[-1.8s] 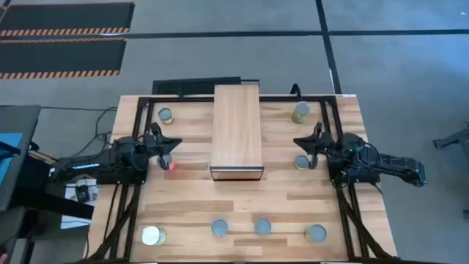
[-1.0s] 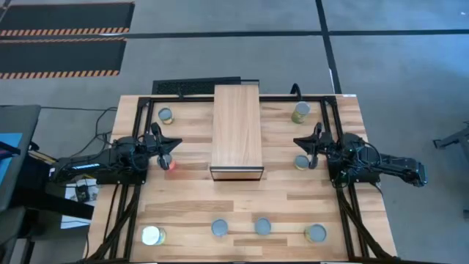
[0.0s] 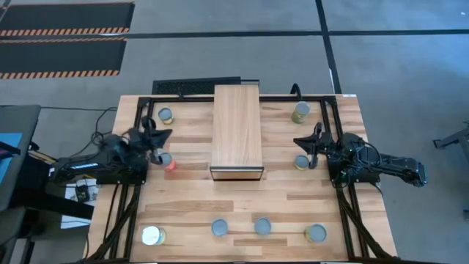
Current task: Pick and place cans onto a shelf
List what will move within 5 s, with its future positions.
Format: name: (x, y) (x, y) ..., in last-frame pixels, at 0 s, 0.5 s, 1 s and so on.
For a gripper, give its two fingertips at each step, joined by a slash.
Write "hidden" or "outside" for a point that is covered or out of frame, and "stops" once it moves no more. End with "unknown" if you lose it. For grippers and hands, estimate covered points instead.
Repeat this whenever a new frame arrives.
robot's left gripper: (172, 130)/(172, 130) (163, 116)/(163, 116) (184, 121)/(184, 121) (179, 119)/(179, 119) (174, 149)/(174, 149) (173, 202)/(173, 202) (166, 233)/(168, 233) (157, 231)/(164, 232) (158, 239)/(164, 239) (161, 237)/(162, 237) (181, 220)/(181, 220)

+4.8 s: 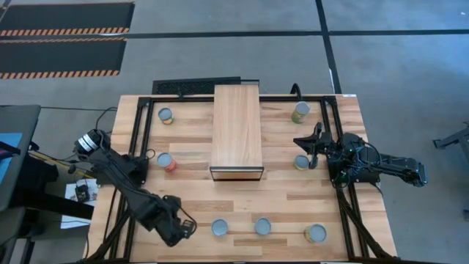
yellow-labelled can: hidden hidden hidden hidden hidden hidden hidden hidden hidden (223, 189) (226, 131)
robot's left gripper: (176, 228)/(176, 228) (186, 217)/(186, 217) (195, 205)/(196, 205) (196, 222)/(200, 229) (193, 221)/(197, 228) (192, 216)/(195, 223) (190, 208)/(194, 215) (192, 208)/(194, 212) (197, 209)/(197, 209) (220, 191)/(220, 191) (226, 121)/(226, 121)

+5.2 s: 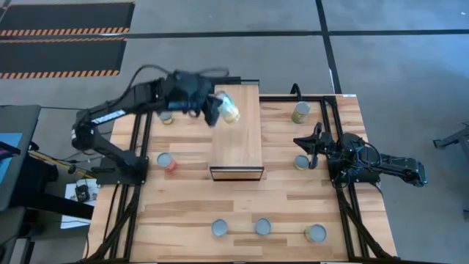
yellow-labelled can: (227, 107) (226, 96) (224, 87) stops
robot's left gripper: (222, 101)/(222, 101) (221, 80)/(221, 80) (227, 79)/(227, 79) (226, 81)/(226, 81) (227, 83)/(227, 83) (225, 82)/(226, 83) (228, 73)/(229, 74) (222, 87)/(222, 87) (208, 112)/(208, 112) (201, 117)/(201, 117) (201, 126)/(201, 126)

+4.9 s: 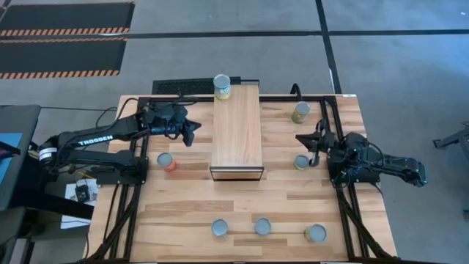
red-labelled can: (167, 162) hidden hidden hidden hidden (173, 164) (186, 146) (207, 117) (223, 111) (223, 108) (223, 105)
robot's left gripper: (201, 125)/(201, 125) (192, 137)/(192, 137) (170, 157)/(170, 157) (168, 162)/(171, 165) (167, 163)/(171, 167) (170, 166)/(171, 166) (180, 144)/(180, 144) (203, 119)/(203, 119) (221, 112)/(221, 112) (221, 107)/(221, 107) (221, 105)/(221, 105)

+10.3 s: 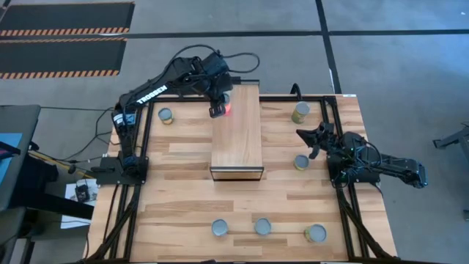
robot's left gripper: (224, 99)/(225, 102) (225, 102)/(226, 104) (243, 113)/(243, 113) (260, 134)/(260, 134) (234, 129)/(234, 129) (183, 116)/(183, 116) (171, 115)/(173, 117) (175, 124)/(176, 125) (189, 122)/(189, 122) (189, 126)/(189, 126) (186, 132)/(186, 132)
robot's right gripper: (296, 130)/(297, 130) (297, 130)/(297, 130) (297, 129)/(297, 128) (298, 130)/(298, 130) (298, 132)/(298, 131) (293, 128)/(293, 128) (294, 124)/(294, 124) (296, 130)/(296, 130) (294, 169)/(294, 169) (291, 201)/(291, 200) (278, 211)/(278, 211)

